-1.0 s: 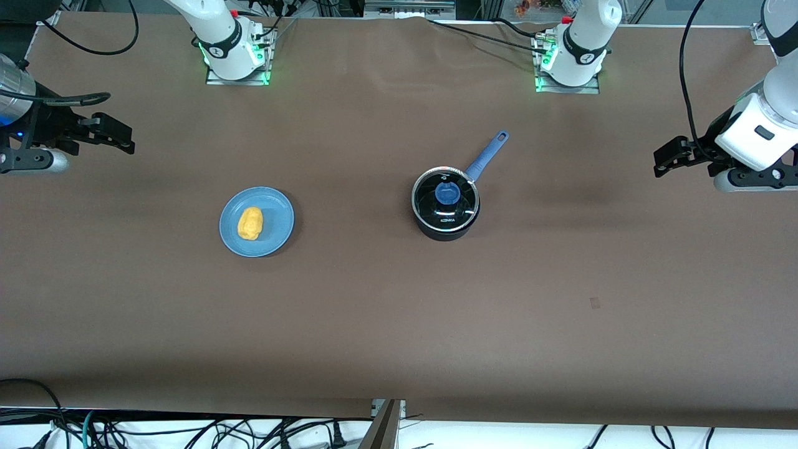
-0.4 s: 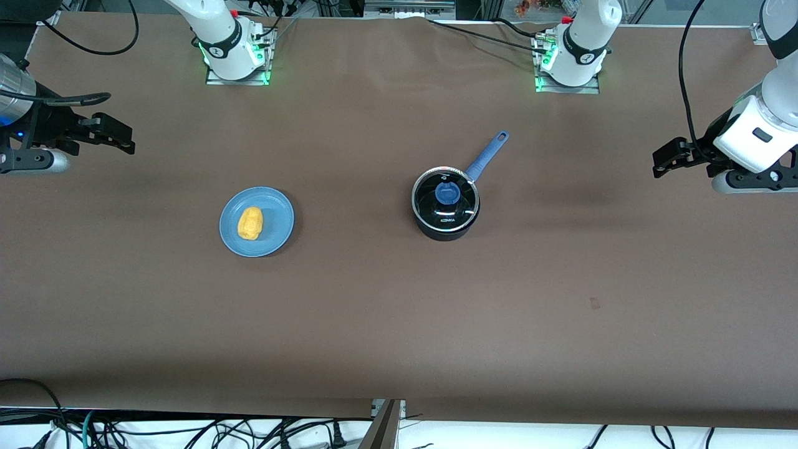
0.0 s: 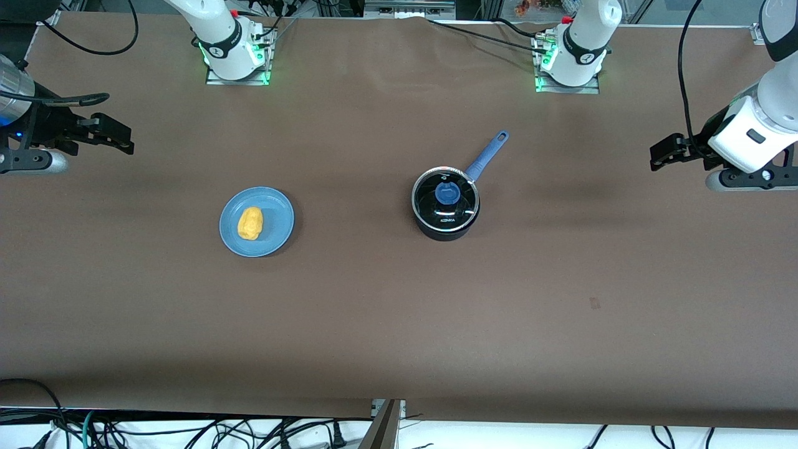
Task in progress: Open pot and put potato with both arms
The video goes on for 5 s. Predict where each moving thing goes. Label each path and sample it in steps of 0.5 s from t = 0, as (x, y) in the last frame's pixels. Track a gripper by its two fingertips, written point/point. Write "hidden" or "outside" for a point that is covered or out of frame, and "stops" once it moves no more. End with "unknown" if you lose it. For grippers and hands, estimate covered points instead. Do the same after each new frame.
glass lid with blue knob: (445, 198) (445, 198) (445, 198) (445, 198) (445, 198) (445, 198) (445, 199) (446, 203) (495, 205) (581, 211) (597, 218)
yellow potato: (251, 223) (251, 223) (251, 223) (251, 223) (251, 223) (251, 223) (251, 223) (251, 223) (251, 223) (251, 223) (272, 229)
robot's left gripper: (653, 166)/(701, 164) (609, 163)/(651, 155) (523, 178)/(561, 165) (459, 179)/(494, 166) (433, 188)/(465, 175) (431, 197)/(462, 184) (430, 202)/(458, 190) (434, 204)/(456, 196) (484, 207)/(510, 203) (574, 207)/(602, 209) (590, 211)/(615, 215)
robot's right gripper: (79, 151)/(130, 150) (78, 151)/(129, 150) (78, 151)/(129, 151) (83, 155)/(133, 154) (95, 166)/(143, 165) (129, 196)/(172, 196) (194, 215)/(231, 222) (218, 209)/(251, 217) (229, 216)/(260, 223) (236, 226)/(262, 233) (261, 235)/(282, 239)

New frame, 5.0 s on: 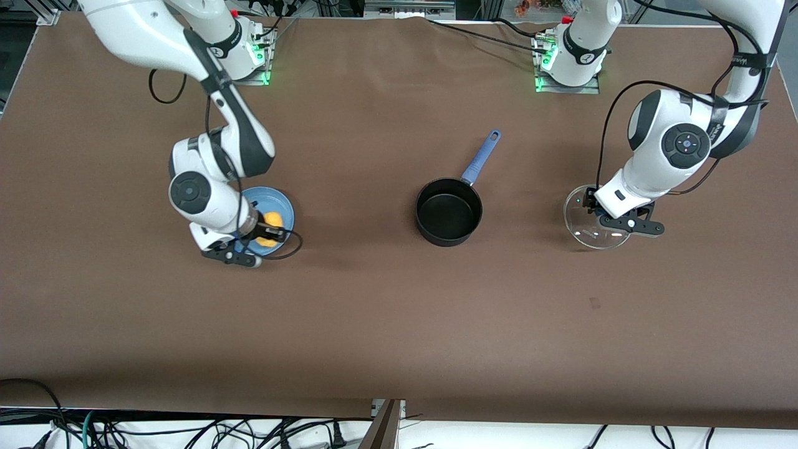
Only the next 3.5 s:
glass lid with blue knob: (597, 217) (596, 235) (591, 248) stops
yellow potato: (269, 229) (369, 215) (440, 224) (452, 223) (454, 220) (448, 217) stops
robot's left gripper: (590, 211)/(615, 215) (587, 230)/(610, 235) (584, 241)/(615, 247) (596, 227)/(633, 233) (626, 174)/(670, 178) (653, 157)/(703, 160) stops
robot's right gripper: (260, 235)/(280, 239) (362, 219)/(383, 225) (431, 232)/(450, 238) (446, 223)/(465, 228) (420, 216)/(451, 226) (306, 197)/(349, 199) (144, 180)/(194, 173) (76, 146)/(129, 144)

